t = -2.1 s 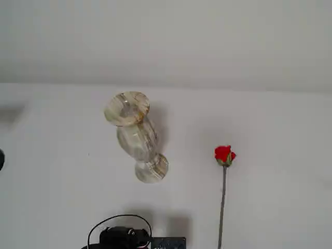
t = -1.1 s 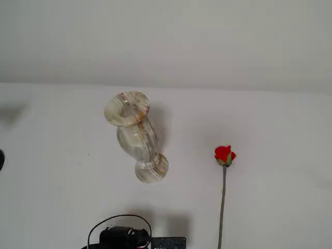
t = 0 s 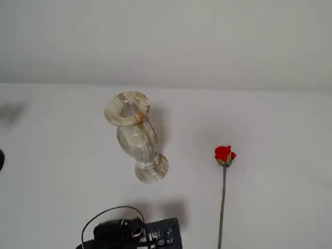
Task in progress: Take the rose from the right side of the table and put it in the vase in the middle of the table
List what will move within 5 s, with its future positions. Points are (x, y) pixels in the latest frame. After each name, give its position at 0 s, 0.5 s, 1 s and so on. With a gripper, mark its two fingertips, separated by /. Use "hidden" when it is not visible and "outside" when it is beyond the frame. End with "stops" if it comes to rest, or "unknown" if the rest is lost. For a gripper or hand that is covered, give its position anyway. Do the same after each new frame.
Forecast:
red rose with stem: (224, 195) (224, 195) (224, 195) (224, 195) (222, 196) (223, 187) (225, 143) (153, 85) (101, 49) (77, 47) (82, 50)
black robot gripper: outside (167, 157)/(171, 162) (224, 147)/(213, 155) (237, 165)/(211, 177) (230, 166)/(215, 173) (220, 159)/(215, 162) (220, 104)/(216, 108) (138, 44)/(135, 50) (79, 8)/(77, 16) (58, 10)/(57, 19) (68, 17)/(68, 25)

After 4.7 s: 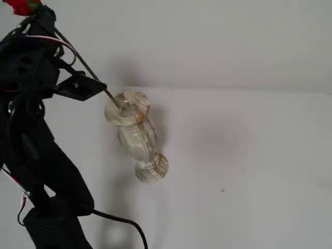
red rose with stem: (67, 46) (91, 53) (115, 59) (128, 69) (124, 84) (123, 87) stops
black robot gripper: (49, 11)/(49, 20) (81, 20)/(81, 28) (114, 29)/(113, 37) (127, 35)/(126, 51) (111, 36)/(111, 73) (62, 103)/(66, 133) (31, 175)/(40, 193) (103, 199)/(112, 215) outside outside outside

